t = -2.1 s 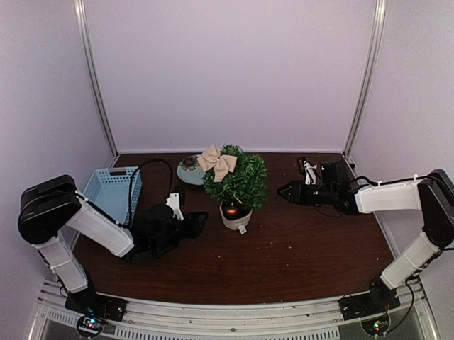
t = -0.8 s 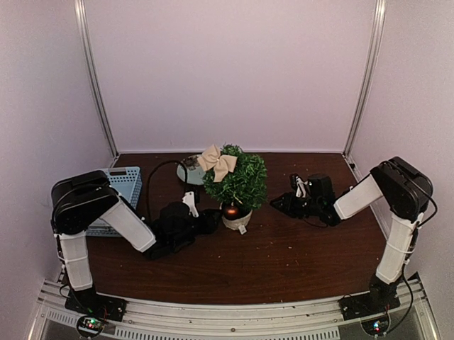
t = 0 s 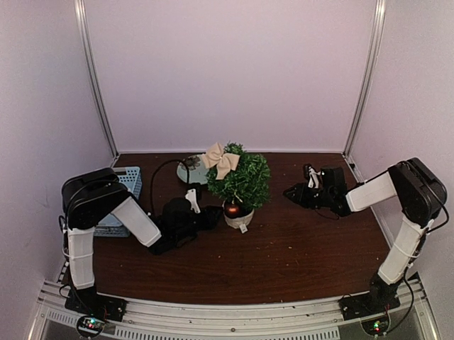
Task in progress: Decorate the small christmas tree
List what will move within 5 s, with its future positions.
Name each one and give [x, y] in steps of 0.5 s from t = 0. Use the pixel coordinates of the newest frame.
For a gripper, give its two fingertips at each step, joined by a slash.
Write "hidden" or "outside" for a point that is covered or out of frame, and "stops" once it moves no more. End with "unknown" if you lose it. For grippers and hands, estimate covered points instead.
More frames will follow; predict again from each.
robot's left gripper: [218, 210]/[223, 209] [215, 213]/[221, 212] [215, 214]/[222, 212] [216, 214]/[223, 213] [219, 213]/[226, 212] [221, 211]/[227, 210] [221, 211]/[228, 210] [220, 208]/[227, 207] [218, 204]/[225, 202] [220, 200]/[227, 198] [218, 203]/[226, 201]
robot's right gripper: [284, 193]/[288, 195] [274, 185]/[278, 188] [261, 182]/[265, 185] [255, 191]/[258, 194] [254, 196]/[257, 199] [254, 200]/[257, 203] [255, 203]/[258, 205] [256, 204]/[259, 207] [254, 209]/[257, 212] [250, 217]/[253, 220] [251, 218]/[254, 221]

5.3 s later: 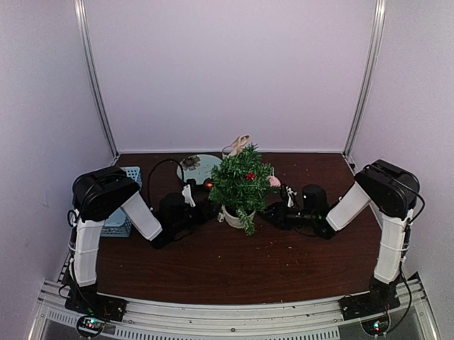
white cotton boll ornament: hidden hidden hidden hidden hidden hidden [113, 223] [117, 211] [120, 207] [124, 195] [129, 173]
robot's left gripper: [213, 206]/[222, 202] [192, 208]/[203, 203] [145, 169]/[169, 163] [87, 206]/[113, 196] [93, 221]/[108, 217] [104, 227]/[113, 223] [118, 216]/[118, 216] [108, 202]/[117, 197] [112, 211]/[122, 207] [117, 207]/[117, 207] [113, 184]/[113, 184]
robot's right gripper: [259, 213]/[262, 216] [275, 211]/[279, 214] [301, 188]/[306, 191] [308, 183]/[315, 185] stops

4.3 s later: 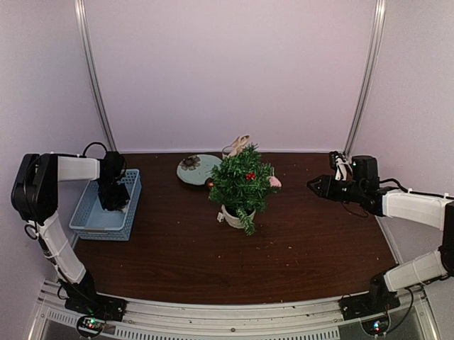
white cotton boll ornament: [121, 206] [127, 184] [137, 163] [184, 161] [228, 164] [245, 165] [251, 166] [251, 165] [264, 157] [268, 153] [265, 153]
robot's left gripper: [117, 209]/[121, 207] [112, 196]/[112, 196] [134, 165]/[134, 165] [196, 159]/[196, 159] [230, 169]/[230, 169] [241, 169]/[241, 169] [246, 172]/[246, 172] [246, 172]/[247, 173] [228, 155]/[256, 176] [209, 144]/[239, 163] [208, 145]/[238, 164]
robot's right gripper: [308, 184]/[314, 186] [308, 184]/[314, 186] [307, 184]/[313, 186] [303, 173]/[309, 174] [277, 176]/[283, 172] [261, 179]/[268, 175] [261, 169]/[266, 166] [265, 167]/[265, 167] [276, 158]/[276, 158] [292, 150]/[292, 150] [278, 155]/[278, 155]

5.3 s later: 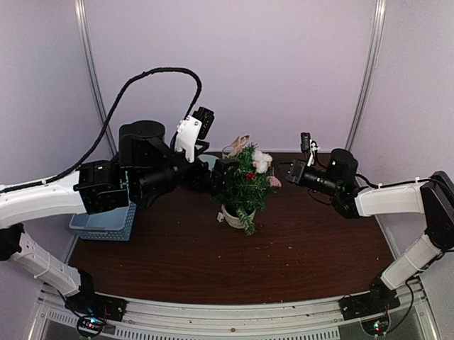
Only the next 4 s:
robot's left gripper: [208, 145]/[238, 164] [209, 147]/[238, 166] [208, 146]/[238, 166] [203, 148]/[233, 167] [200, 148]/[230, 166] [194, 149]/[224, 163] [156, 150]/[184, 151] [147, 184]/[173, 184] [156, 207]/[182, 209]
robot's right gripper: [273, 163]/[273, 163] [272, 168]/[273, 169] [273, 170]/[278, 171] [271, 157]/[276, 157] [261, 170]/[264, 170] [264, 164]/[270, 163] [279, 155]/[293, 151] [303, 188]/[323, 185] [304, 209]/[325, 207]

